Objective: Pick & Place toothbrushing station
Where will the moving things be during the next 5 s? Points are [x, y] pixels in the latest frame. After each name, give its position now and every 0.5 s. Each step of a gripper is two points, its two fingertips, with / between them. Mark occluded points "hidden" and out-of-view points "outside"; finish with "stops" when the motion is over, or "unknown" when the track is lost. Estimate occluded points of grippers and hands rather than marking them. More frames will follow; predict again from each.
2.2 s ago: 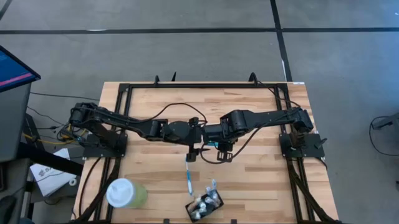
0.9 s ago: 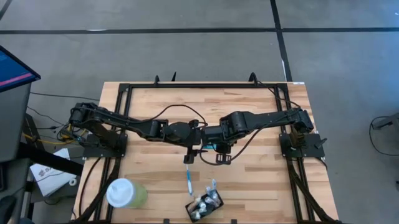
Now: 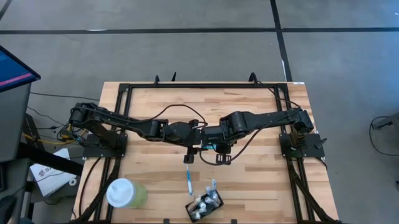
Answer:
teal bottle with white cap: [209, 146] [209, 146] [209, 146] [209, 144] [207, 138] [204, 132] [201, 126] [199, 124] [199, 122] [199, 119] [199, 128]
robot's left gripper: [208, 142]/[208, 150] [208, 143]/[208, 150] [207, 143]/[207, 150] [207, 143]/[207, 150] [203, 133]/[204, 140] [203, 130]/[205, 137] [198, 123]/[201, 130] [196, 122]/[199, 129] [196, 124]/[199, 131] [198, 117]/[200, 124] [197, 132]/[199, 140]
robot's right gripper: [220, 147]/[221, 143] [220, 147]/[221, 142] [218, 150]/[219, 139] [211, 136]/[214, 125] [217, 108]/[223, 101] [218, 100]/[224, 93] [214, 100]/[220, 93] [210, 115]/[214, 109] [221, 117]/[223, 116] [214, 118]/[212, 117] [212, 126]/[210, 125]

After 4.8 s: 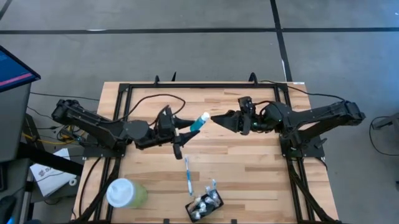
teal bottle with white cap: [199, 122] [197, 138] [198, 132] [198, 124] [199, 124] [199, 124] [199, 124] [199, 123] [199, 124] [201, 126] [206, 136]
robot's left gripper: [198, 122]/[200, 129] [195, 137]/[197, 144] [195, 133]/[197, 140] [197, 126]/[198, 133] [198, 126]/[199, 134] [198, 128]/[199, 135] [199, 125]/[200, 132] [199, 125]/[199, 132] [199, 128]/[200, 135] [198, 133]/[200, 142] [191, 136]/[193, 145]
robot's right gripper: [213, 121]/[211, 119] [211, 130]/[211, 130] [212, 130]/[211, 126] [208, 132]/[208, 123] [196, 132]/[197, 121] [196, 131]/[197, 119] [196, 130]/[197, 119] [196, 127]/[197, 122] [195, 128]/[196, 123] [197, 128]/[198, 123] [204, 140]/[205, 135]

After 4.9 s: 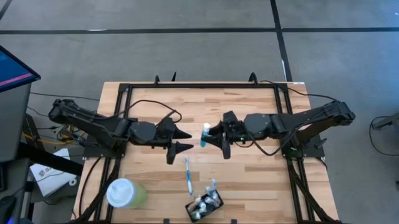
teal bottle with white cap: [205, 134] [209, 142] [214, 149] [217, 149] stops
robot's left gripper: [192, 137]/[194, 145] [191, 139]/[191, 147] [202, 140]/[200, 149] [209, 138]/[207, 147] [215, 138]/[212, 149] [219, 139]/[217, 149] [219, 140]/[218, 148] [219, 142]/[218, 146] stops
robot's right gripper: [201, 137]/[202, 133] [210, 150]/[211, 145] [212, 154]/[213, 148] [215, 154]/[216, 149] [216, 153]/[218, 148] [217, 153]/[218, 147] stops

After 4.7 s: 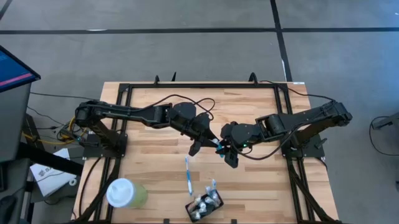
teal bottle with white cap: [219, 148] [215, 147] [210, 151] [202, 170] [202, 183] [200, 184] [199, 188] [198, 193] [197, 193] [198, 195] [200, 198]
robot's left gripper: [218, 144]/[217, 148] [218, 144]/[217, 148] [212, 144]/[211, 147] [203, 163]/[203, 167] [202, 177]/[203, 180] [204, 181]/[205, 186] [200, 184]/[199, 189] [201, 191]/[199, 195] [199, 193]/[196, 197] [201, 195]/[197, 198] [202, 197]/[198, 200]
robot's right gripper: [216, 150]/[217, 144] [216, 150]/[217, 144] [216, 157]/[218, 146] [220, 169]/[221, 157] [229, 188]/[228, 174] [235, 195]/[232, 180] [234, 194]/[232, 179] [231, 188]/[230, 174] [224, 178]/[225, 165] [223, 175]/[225, 162] [222, 173]/[224, 161]

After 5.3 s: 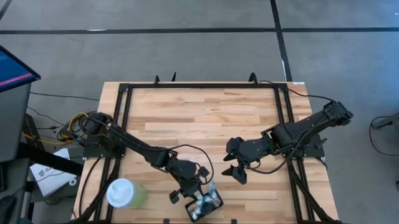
teal bottle with white cap: [201, 200] [203, 202] [203, 203] [203, 203] [203, 203] [203, 203] [203, 203] [203, 203] [203, 203] [204, 206] [206, 209]
robot's left gripper: [202, 197]/[199, 200] [204, 196]/[201, 200] [203, 194]/[202, 196] [203, 176]/[203, 176] [203, 180]/[203, 180] [199, 175]/[199, 175] [198, 178]/[198, 178] stops
robot's right gripper: [222, 173]/[224, 161] [222, 174]/[224, 161] [222, 174]/[224, 161] [226, 175]/[227, 164] [226, 175]/[226, 174] [223, 173]/[223, 173] [218, 176]/[218, 176] [210, 190]/[210, 190] [212, 188]/[212, 188] [213, 193]/[213, 193] [218, 201]/[218, 201]

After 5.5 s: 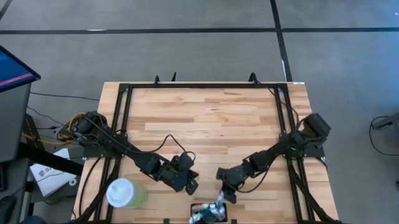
robot's left gripper: [198, 175]/[198, 175] [207, 164]/[207, 164] [208, 142]/[208, 142] [214, 137]/[214, 137] [205, 139]/[205, 139] [192, 173]/[192, 173] [188, 174]/[188, 174] [185, 171]/[188, 172] [184, 169]/[189, 171] [182, 167]/[186, 169] [186, 164]/[186, 164]
robot's right gripper: [218, 197]/[218, 197] [220, 175]/[220, 175] [221, 162]/[221, 162] [229, 150]/[229, 150] [232, 146]/[232, 146] [231, 152]/[231, 152] [230, 153]/[230, 153] [231, 153]/[231, 153] [230, 151]/[230, 151] stops

